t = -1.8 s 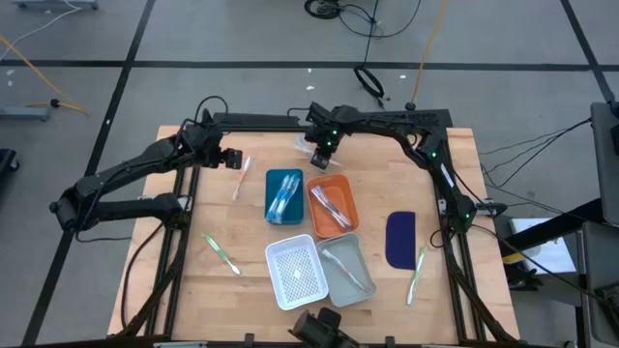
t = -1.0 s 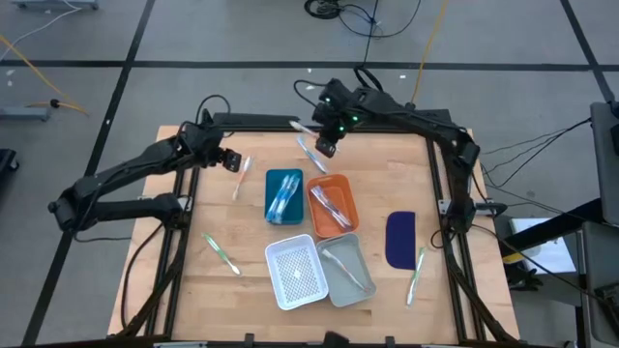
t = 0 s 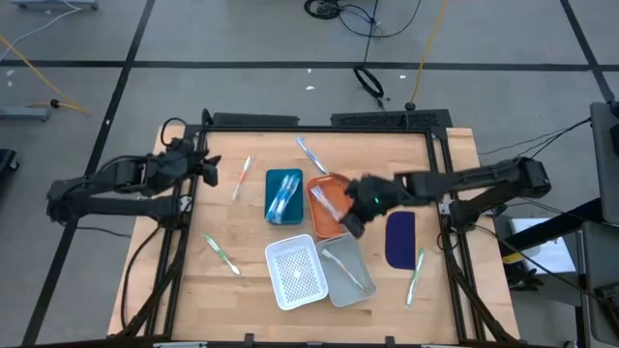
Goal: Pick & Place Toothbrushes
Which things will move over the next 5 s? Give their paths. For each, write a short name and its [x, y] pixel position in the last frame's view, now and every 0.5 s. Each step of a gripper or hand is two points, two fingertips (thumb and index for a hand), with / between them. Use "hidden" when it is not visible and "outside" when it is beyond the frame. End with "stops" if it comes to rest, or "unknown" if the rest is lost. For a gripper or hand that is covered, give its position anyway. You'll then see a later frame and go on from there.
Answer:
orange and white toothbrush: [352, 191] [353, 240] [353, 269] [350, 269] [347, 268] [345, 269] [342, 272] stops
hand on the left: outside outside outside outside outside outside [98, 132]/[106, 130] [109, 125]/[118, 125] [112, 126]/[120, 129] [104, 134]/[111, 137] [95, 143]/[102, 143]
robot's left gripper: [212, 150]/[223, 156] [212, 159]/[222, 165] stops
robot's right gripper: [340, 222]/[340, 222] [352, 268]/[352, 267] [354, 275]/[354, 275] [350, 273]/[351, 273] [346, 275]/[347, 275] [342, 271]/[343, 270] [341, 278]/[346, 274] [336, 257]/[339, 254] [337, 189]/[339, 183] [371, 171]/[372, 165] [388, 173]/[390, 167]

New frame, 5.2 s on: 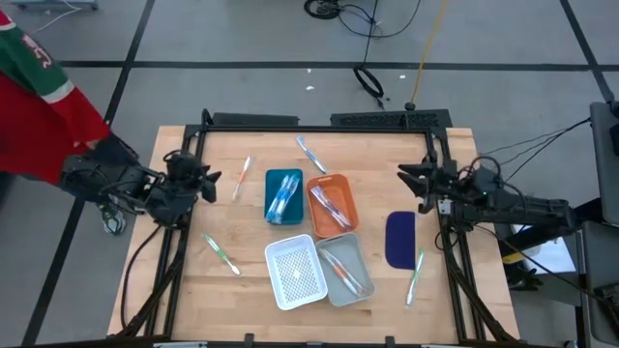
orange and white toothbrush: [242, 178] [242, 178] [242, 178] [242, 178] [242, 178] [242, 178] [242, 177] [236, 168] [244, 148] [261, 153] [278, 158]
hand on the left: [91, 146]/[99, 145] [98, 129]/[104, 130] stops
robot's left gripper: [213, 166]/[223, 172] [228, 172]/[239, 175] [237, 159]/[248, 161] [236, 162]/[247, 165] [238, 168]/[249, 170] [235, 177]/[246, 179] [241, 174]/[242, 174] [236, 163]/[236, 163] [248, 144]/[248, 144] [268, 142]/[268, 142] [281, 150]/[281, 150]

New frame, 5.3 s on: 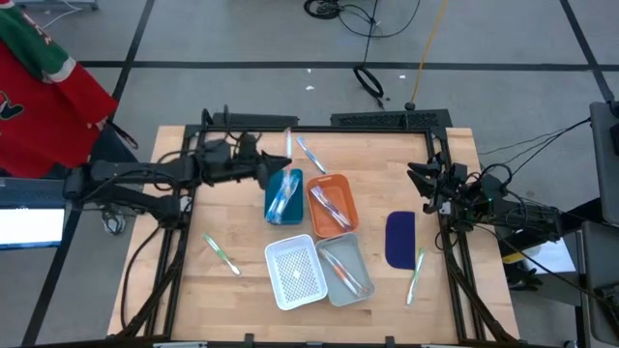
orange and white toothbrush: [288, 160] [307, 182] [331, 194] [339, 199] [339, 198] [339, 195] [339, 193] [339, 192] [339, 192] [344, 196] [350, 214]
hand on the left: [100, 127]/[105, 128] [100, 127]/[105, 128] [99, 124]/[104, 125] [98, 123]/[104, 124] [99, 123]/[105, 124] [100, 121]/[106, 122] [100, 113]/[106, 115] [101, 115]/[106, 117] [30, 98]/[58, 103] [2, 15]/[14, 23] [4, 16]/[20, 24]
robot's left gripper: [292, 159]/[292, 159] [310, 174]/[310, 174] [336, 185]/[336, 186] [345, 192]/[345, 193] [344, 190]/[344, 191] [344, 185]/[344, 185] [343, 183]/[343, 183] [344, 183]/[344, 183] [341, 180]/[346, 188] [311, 194]/[321, 206] [298, 201]/[310, 214]
robot's right gripper: [407, 171]/[407, 165] [393, 182]/[392, 177] [386, 188]/[382, 181] [368, 189]/[362, 177] [353, 184]/[346, 171] [342, 180]/[336, 168] [337, 176]/[334, 169] [336, 173]/[335, 172] [335, 176]/[335, 175] [339, 180]/[339, 179] [345, 200]/[345, 200]

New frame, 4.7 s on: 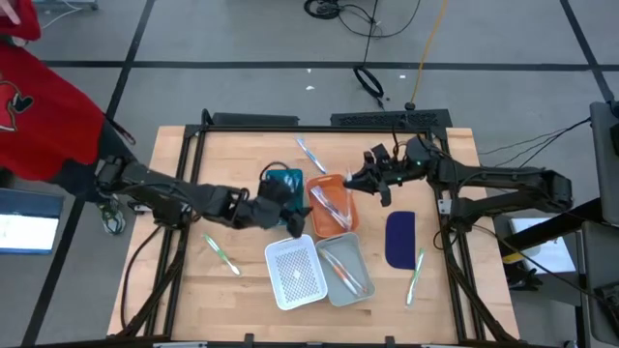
orange and white toothbrush: [349, 201] [350, 223] [347, 249] [345, 258] [342, 267] [347, 267] [351, 268] stops
hand on the left: [3, 15]/[18, 23] [4, 16]/[20, 24] [2, 21]/[14, 28] outside outside outside outside outside outside outside [19, 175]/[31, 166]
robot's left gripper: [303, 194]/[315, 207] [291, 200]/[303, 213] [272, 202]/[279, 216] [263, 205]/[268, 220] [261, 209]/[265, 223] stops
robot's right gripper: [343, 184]/[343, 183] [345, 211]/[344, 210] [338, 238]/[338, 238] [328, 260]/[328, 260] [326, 262]/[327, 261] [327, 260]/[328, 259] [334, 256]/[335, 255] [341, 256]/[341, 255] [339, 262]/[340, 260] [343, 266]/[345, 260] [370, 245]/[370, 245]

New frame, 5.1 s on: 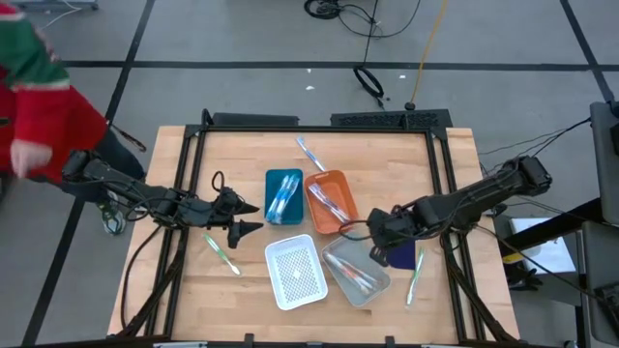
orange and white toothbrush: [349, 275] [349, 275] [348, 275] [340, 276] stops
orange and white toothbrush: [352, 272] [352, 272] [350, 272] [343, 273] stops
gray tray: [356, 270] [356, 270] [355, 270] [348, 271] [343, 273] stops
hand on the left: [19, 175]/[31, 166] outside [21, 31]/[2, 60] outside outside outside outside outside outside outside outside
robot's left gripper: [261, 211]/[264, 226] [261, 209]/[265, 223] [261, 207]/[265, 223] [261, 216]/[262, 233] [258, 222]/[257, 239] [254, 225]/[252, 243] stops
robot's right gripper: [377, 243]/[377, 243] [395, 258]/[395, 258] [387, 272]/[387, 272] [377, 283]/[377, 283] [369, 286]/[369, 286] [402, 279]/[402, 279] [417, 288]/[420, 287] [410, 281]/[425, 279] [410, 277]/[425, 277] [419, 279]/[421, 279] [427, 277]/[427, 277]

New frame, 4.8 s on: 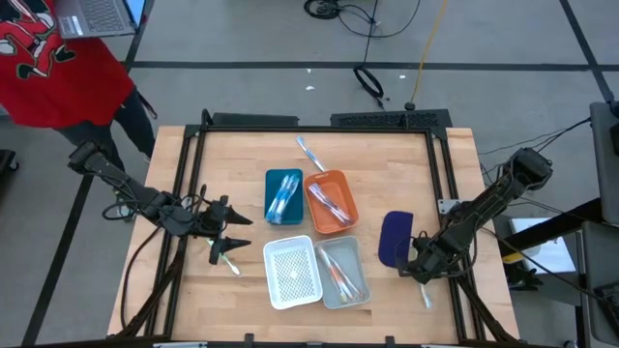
green and white toothbrush: [421, 279] [431, 275] [396, 257] [361, 240] [330, 227] [303, 218] [287, 219] [287, 219] [287, 219] [281, 217] [272, 217]
robot's left gripper: [254, 225]/[252, 244] [254, 225]/[252, 244] [254, 225]/[252, 244] [256, 223]/[252, 243] [257, 213]/[253, 232] [276, 209]/[274, 224] [289, 207]/[290, 222] [297, 202]/[298, 214] [298, 208]/[298, 209] [292, 206]/[293, 207] [282, 206]/[282, 206]
robot's right gripper: [422, 280]/[422, 280] [432, 274]/[433, 274] [396, 264]/[397, 264] [359, 248]/[359, 247] [329, 230]/[329, 230] [301, 226]/[301, 225] [286, 227]/[286, 226] [286, 229]/[286, 228] [286, 227]/[286, 225] [289, 233]/[288, 224] [294, 227]/[294, 220]

